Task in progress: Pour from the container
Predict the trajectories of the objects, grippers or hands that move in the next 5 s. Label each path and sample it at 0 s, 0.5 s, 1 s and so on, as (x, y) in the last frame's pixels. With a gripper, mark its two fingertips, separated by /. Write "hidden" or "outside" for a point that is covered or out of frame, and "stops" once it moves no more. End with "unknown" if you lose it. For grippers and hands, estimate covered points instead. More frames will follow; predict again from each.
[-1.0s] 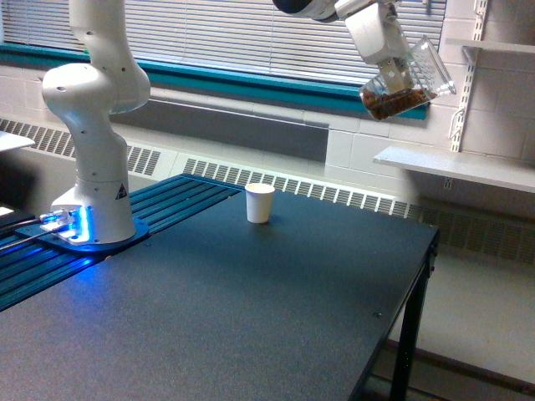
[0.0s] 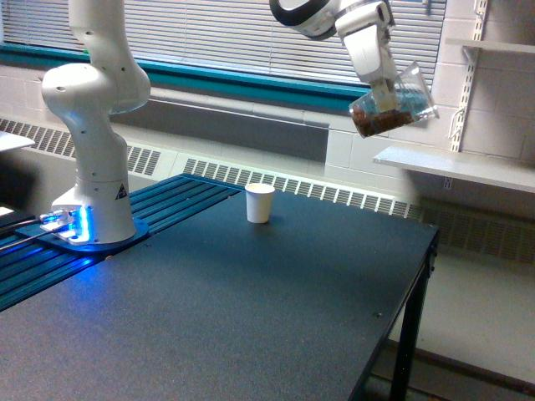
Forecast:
clear plastic container: (393, 104) (367, 99) (335, 95) (314, 106) (304, 111) (292, 118) (272, 127) (254, 136) (240, 145) (233, 154) (230, 161)
brown food pieces: (379, 122) (353, 115) (323, 110) (304, 120) (294, 124) (282, 129) (263, 138) (245, 146) (232, 154) (225, 162) (223, 169)
gripper: (389, 112)/(390, 112) (365, 106)/(365, 107) (333, 102)/(334, 102) (308, 116)/(308, 116) (303, 116)/(303, 116) (290, 124)/(290, 125) (272, 132)/(272, 132) (255, 140)/(255, 141) (239, 149)/(240, 149) (233, 157)/(234, 157) (229, 164)/(229, 164)

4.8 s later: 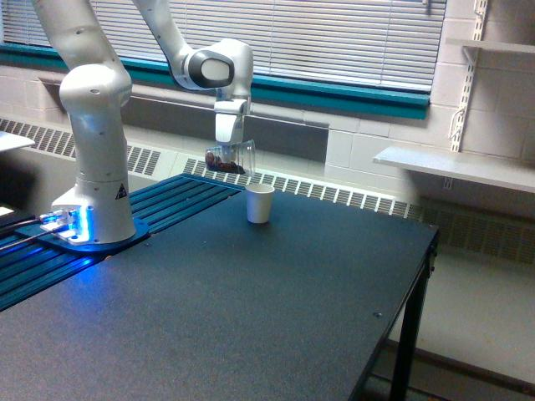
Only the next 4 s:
clear plastic container: (231, 159) (230, 165) (232, 169) (233, 169) (234, 169) (235, 169) (237, 169) (239, 169) (242, 167)
brown food pieces: (223, 166) (223, 172) (229, 176) (233, 178) (240, 182) (247, 186) hidden hidden hidden
gripper: (230, 162)/(231, 161) (229, 167)/(230, 166) (231, 170)/(231, 170) (233, 171)/(233, 171) (235, 172)/(235, 171) (235, 172)/(235, 171) (234, 172)/(234, 172) (237, 172)/(237, 172) (239, 172)/(239, 171)

